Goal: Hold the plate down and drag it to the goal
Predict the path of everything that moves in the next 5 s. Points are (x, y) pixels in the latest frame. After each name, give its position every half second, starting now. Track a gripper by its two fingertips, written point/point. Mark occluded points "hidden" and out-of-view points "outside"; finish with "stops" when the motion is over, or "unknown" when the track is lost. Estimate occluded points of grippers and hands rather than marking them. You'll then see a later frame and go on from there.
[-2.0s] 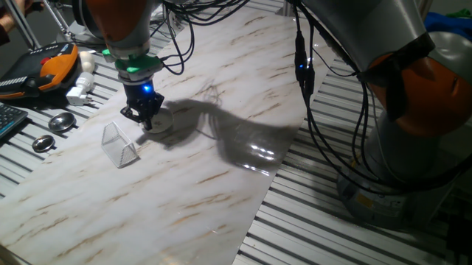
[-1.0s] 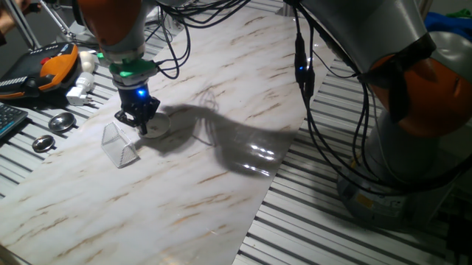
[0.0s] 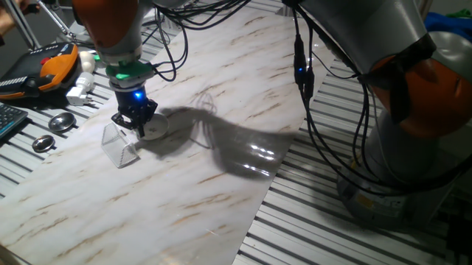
small white plate: (151, 127) (151, 127) (151, 127) (151, 127) (151, 127) (151, 127) (151, 127) (149, 129) (146, 131) (144, 133) (143, 134)
gripper: (140, 134)/(140, 134) (142, 126)/(142, 126) (154, 114)/(154, 114) (161, 110)/(161, 110) (166, 111)/(166, 111) (167, 113)/(167, 113) (169, 116)/(169, 116) (166, 118)/(166, 118) (163, 121)/(163, 121) (161, 124)/(161, 124) (163, 126)/(163, 126)

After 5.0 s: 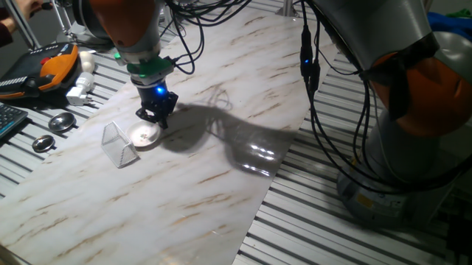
small white plate: (143, 134) (140, 135) (138, 137) (135, 138) (132, 140) (129, 140) stops
gripper: (163, 126)/(163, 126) (160, 129)/(160, 129) (159, 131)/(159, 131) (156, 132)/(156, 132) (152, 134)/(152, 134) (150, 135)/(150, 135) (148, 136)/(148, 136) (148, 136)/(148, 136) (148, 135)/(148, 135) (149, 125)/(149, 125) (151, 106)/(151, 106)

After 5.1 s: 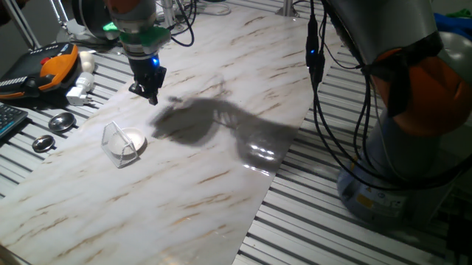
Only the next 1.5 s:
gripper: (152, 103)/(152, 103) (154, 102)/(154, 102) (155, 95)/(155, 95) (158, 92)/(158, 92)

